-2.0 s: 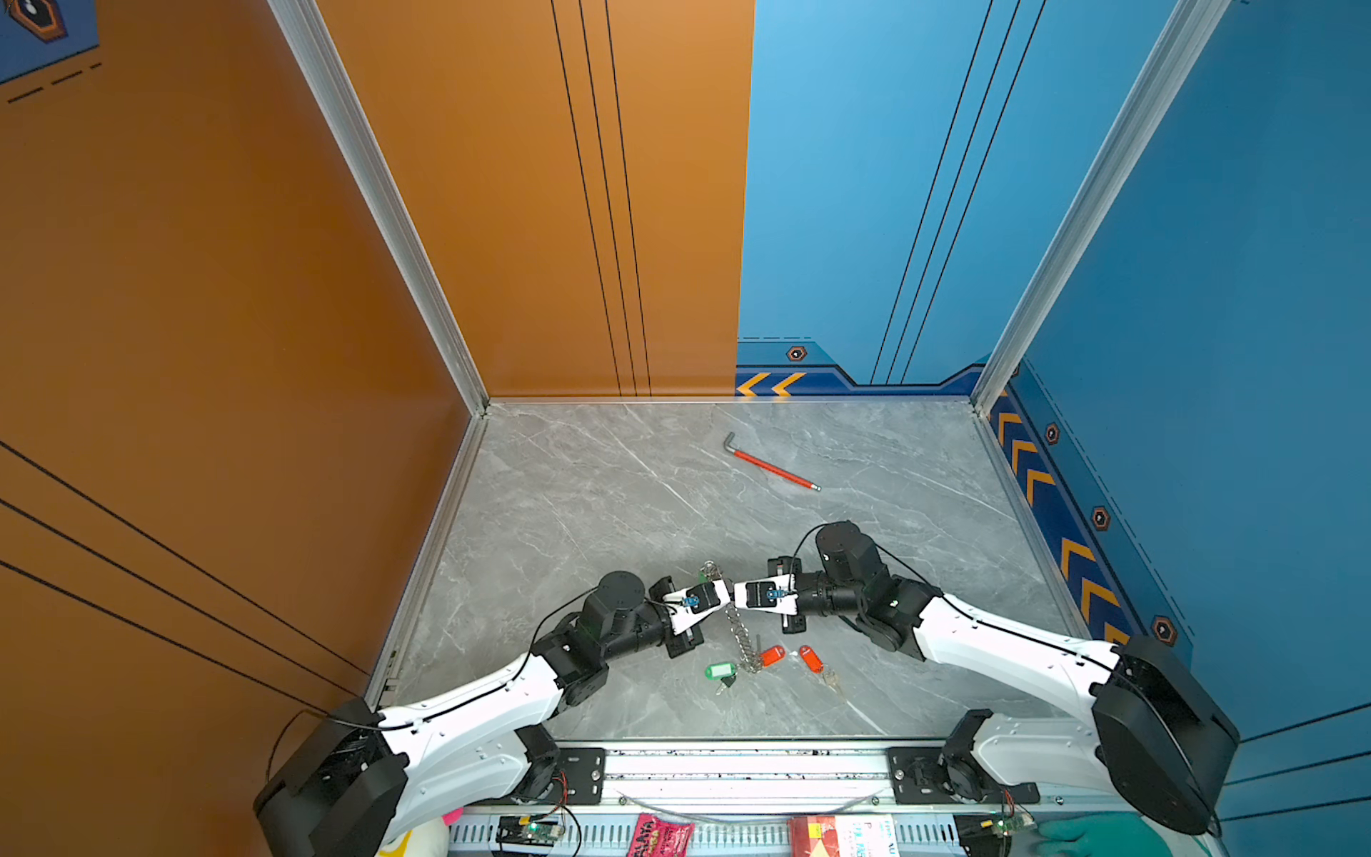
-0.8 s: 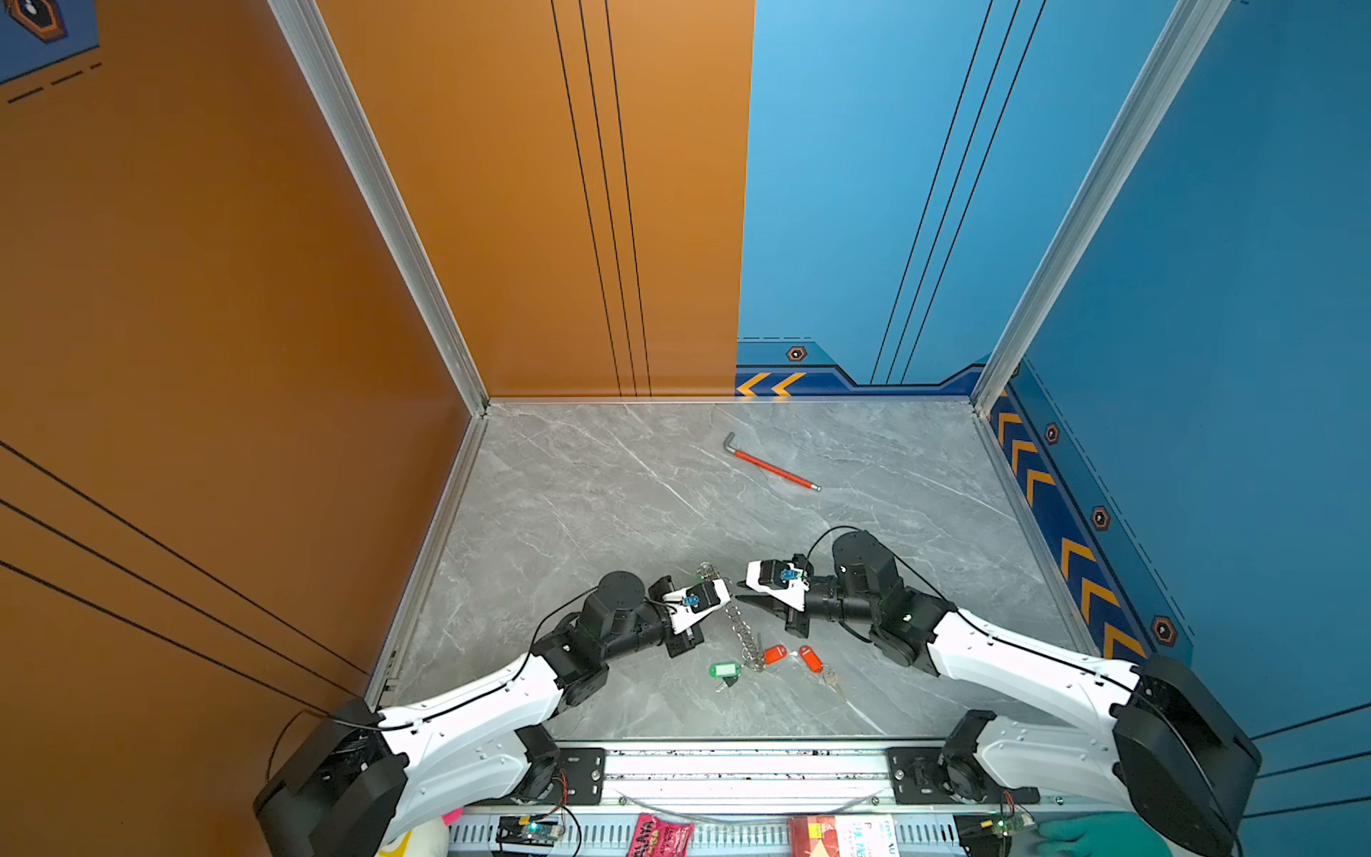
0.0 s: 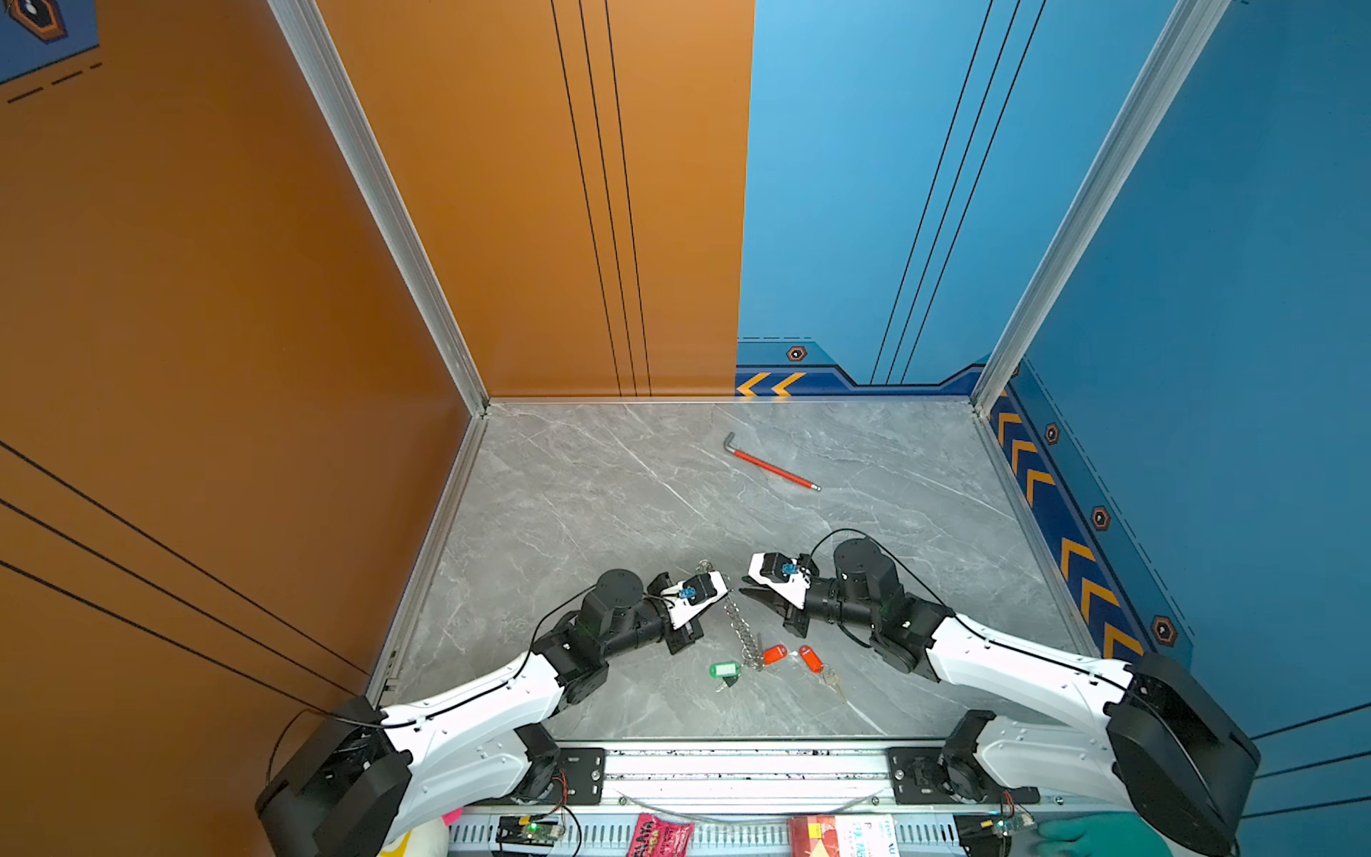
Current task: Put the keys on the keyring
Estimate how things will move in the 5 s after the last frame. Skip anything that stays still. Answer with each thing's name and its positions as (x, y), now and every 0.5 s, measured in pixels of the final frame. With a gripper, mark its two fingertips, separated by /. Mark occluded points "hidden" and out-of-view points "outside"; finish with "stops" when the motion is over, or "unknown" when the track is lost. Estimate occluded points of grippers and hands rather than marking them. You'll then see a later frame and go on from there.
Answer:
metal keyring with chain of rings: (733, 619) (735, 619) (733, 617) (728, 609) (722, 593) stops
key with red tag: (773, 656) (773, 656) (773, 656) (764, 654) (748, 646) stops
robot's left gripper: (724, 592)/(724, 593) (724, 589)/(725, 589) (722, 585)/(722, 586) (716, 576)/(717, 577) (710, 554)/(711, 554) (709, 559)/(710, 559) (704, 557)/(704, 558) stops
robot's right gripper: (741, 590)/(743, 581) (731, 588)/(732, 583) (731, 578)/(734, 572) (734, 573)/(739, 566) (742, 567)/(747, 561) (789, 590)/(795, 588) (818, 651)/(831, 650) (819, 664)/(832, 664) (814, 665)/(821, 663) (773, 590)/(775, 589) (772, 577)/(773, 577)

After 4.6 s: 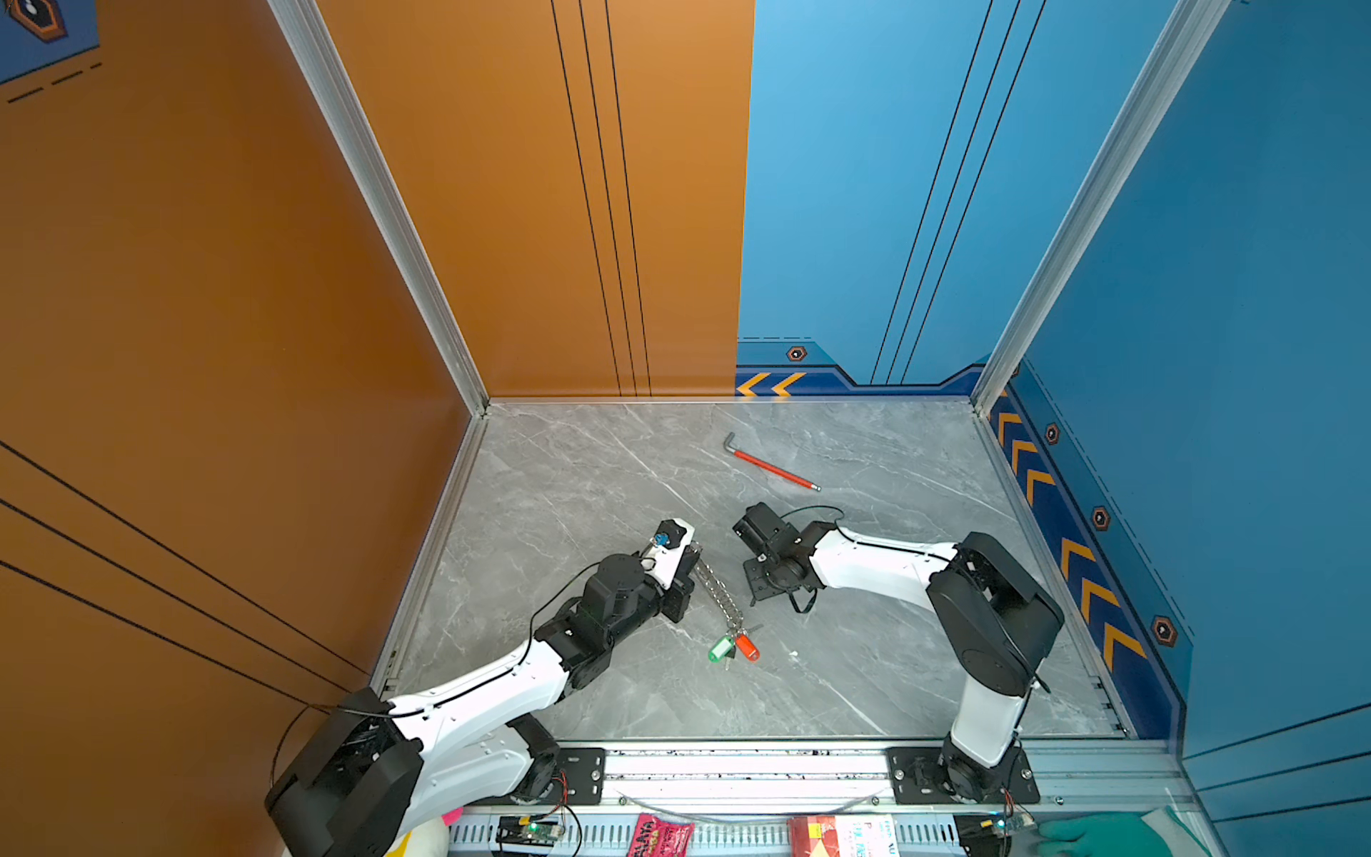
robot's right gripper: (766, 578)/(768, 578) (776, 580)/(777, 580) (787, 591)/(789, 590) (785, 590)/(794, 585) (794, 596)/(802, 594) (798, 588)/(805, 586) (785, 586)/(792, 583) (785, 583)/(791, 580) (787, 581)/(793, 579) (789, 598)/(798, 595) (790, 594)/(798, 592)

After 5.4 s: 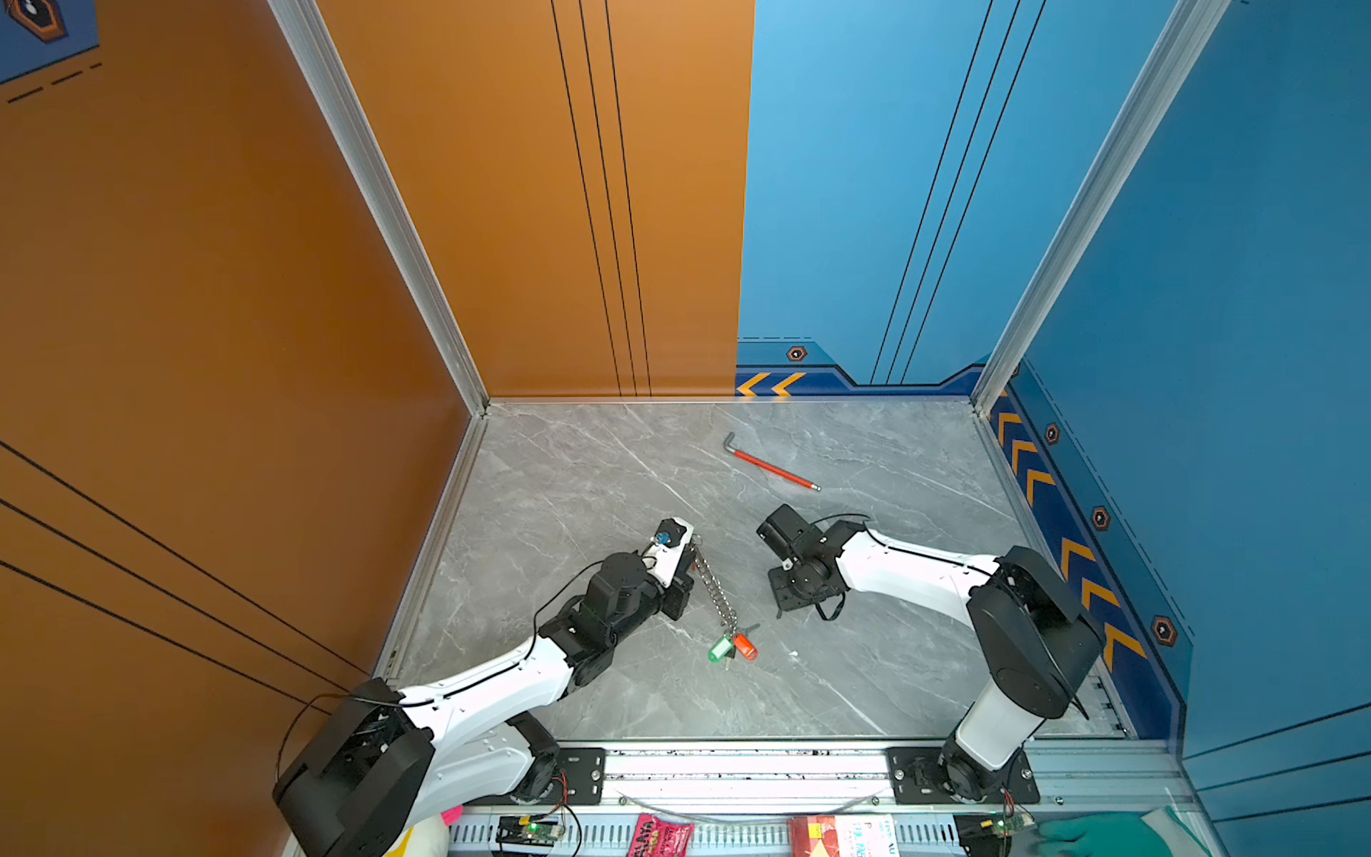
robot's right gripper: (788, 595)/(797, 593) (791, 594)/(792, 594) (797, 591)/(797, 591) (811, 631)/(811, 631) (807, 633)/(812, 629) (811, 626)/(819, 622) (811, 635)/(816, 633) stops

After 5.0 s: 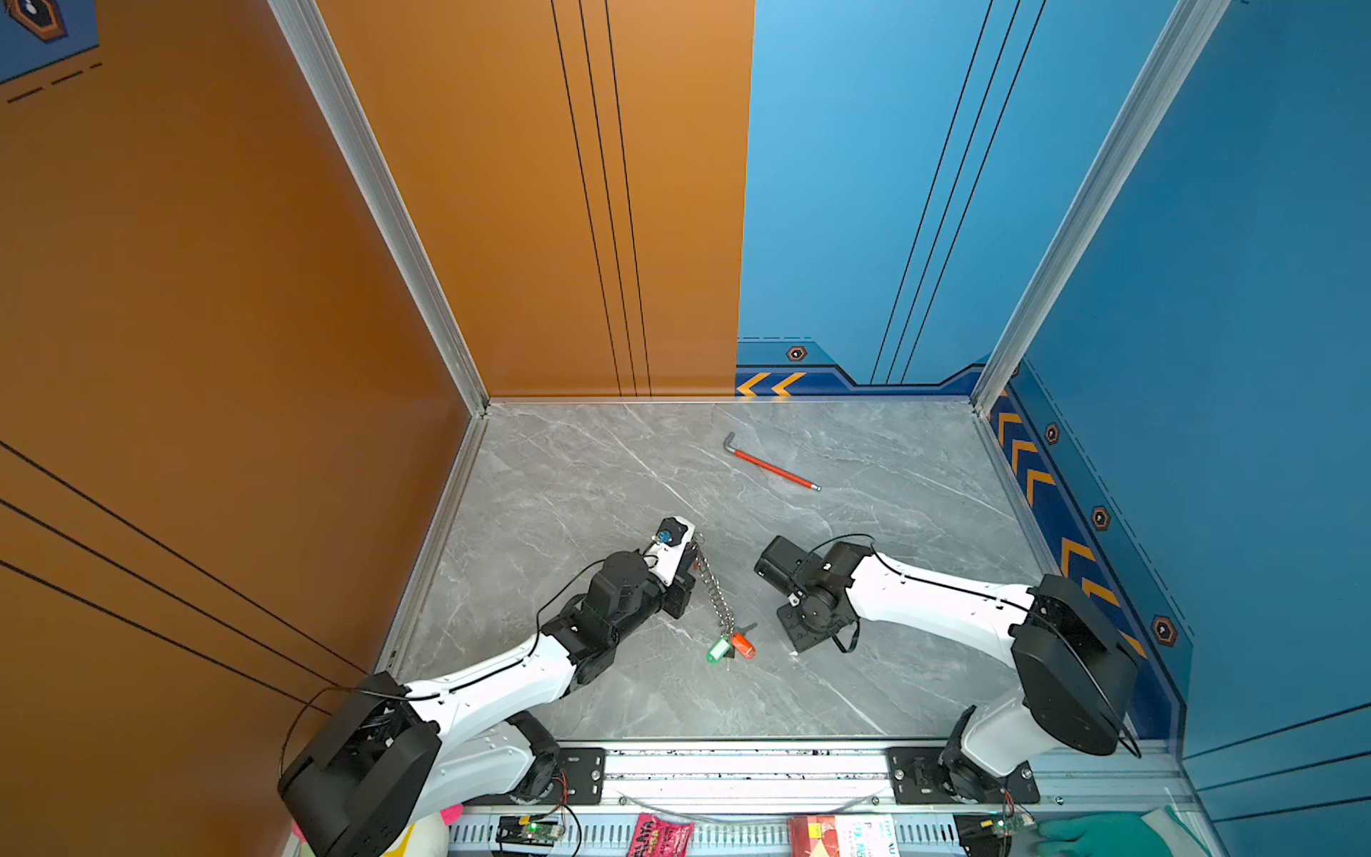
metal keyring with chain of rings: (716, 591) (716, 591) (716, 591) (716, 591) (716, 591) (716, 591) (716, 591) (716, 592) (717, 597) (733, 622) (739, 629)
key with red tag: (741, 641) (741, 641) (741, 641) (741, 641) (741, 641) (741, 641) (741, 641) (741, 642) (743, 646) (764, 669) (762, 683)
key with red tag: hidden hidden hidden hidden (805, 638) (801, 632) (801, 632) (797, 627) (788, 615) (762, 592) (737, 590)
robot's left gripper: (694, 552)/(695, 553) (694, 552)/(695, 553) (694, 552)/(695, 553) (694, 552)/(695, 553) (694, 552)/(695, 553) (694, 552)/(695, 553) (694, 552)/(695, 553) (694, 552)/(695, 552) (698, 554)/(698, 555) (724, 590)/(725, 591) (730, 605)/(730, 606)
robot's right gripper: (808, 629)/(809, 629) (814, 642)/(814, 642) (813, 644)/(814, 644) (809, 636)/(818, 630) (814, 653)/(820, 650) (810, 655)/(818, 651) (808, 649)/(815, 646) (808, 643)/(809, 643) (786, 606)/(787, 605) (766, 583)/(766, 583) (759, 608)/(759, 607)

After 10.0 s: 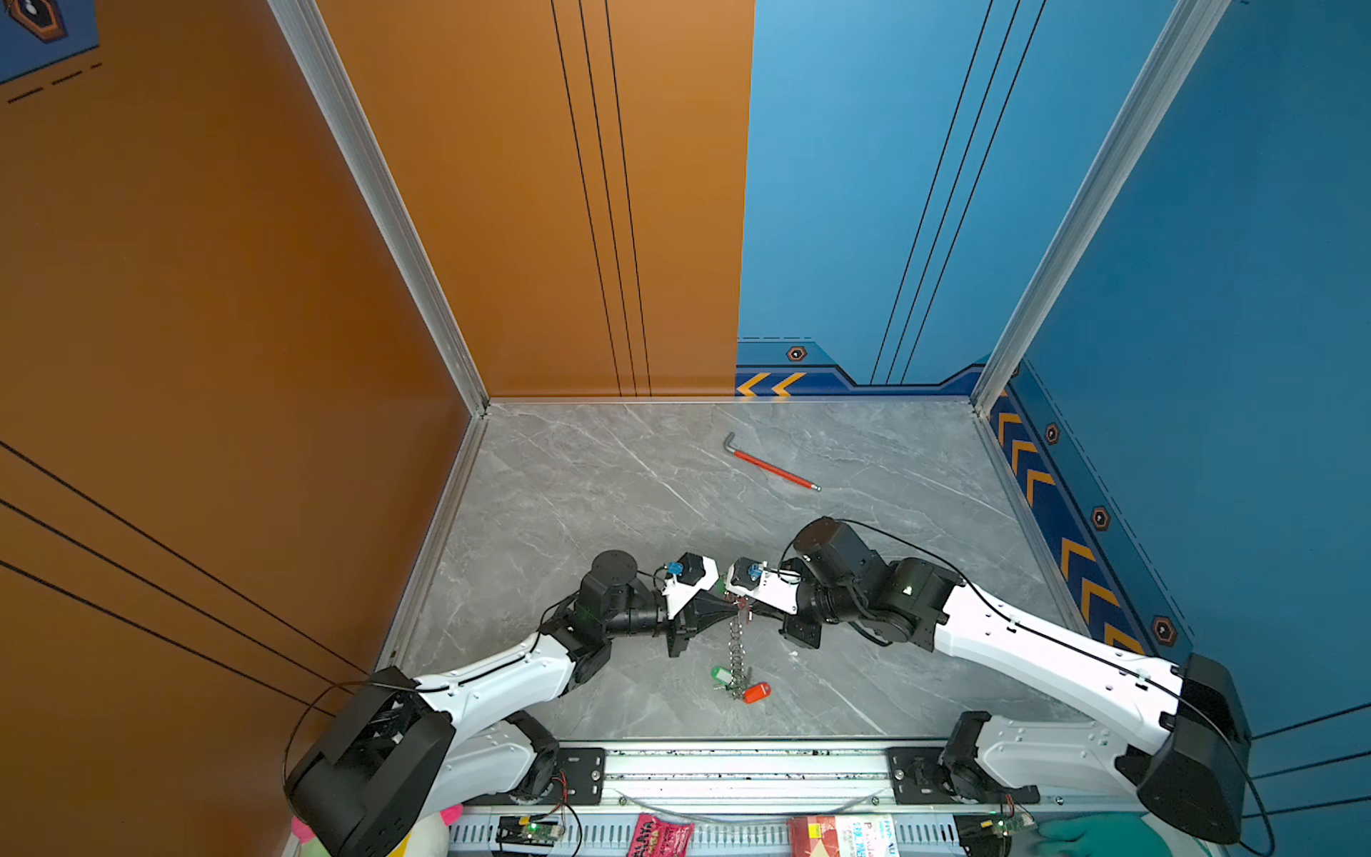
key with red tag: (741, 602) (741, 602) (741, 602) (741, 602) (741, 602) (741, 602) (739, 600) (736, 597) (733, 592) (726, 585) (718, 580)
robot's right gripper: (753, 610)/(754, 610) (752, 612)/(752, 611) (752, 612)/(753, 611) (753, 611)/(753, 611) (753, 609)/(753, 608) (752, 610)/(753, 609) (752, 611)/(752, 610) (747, 611)/(747, 610) (747, 602)/(748, 601) (743, 598)/(743, 597) (733, 591)/(734, 590)

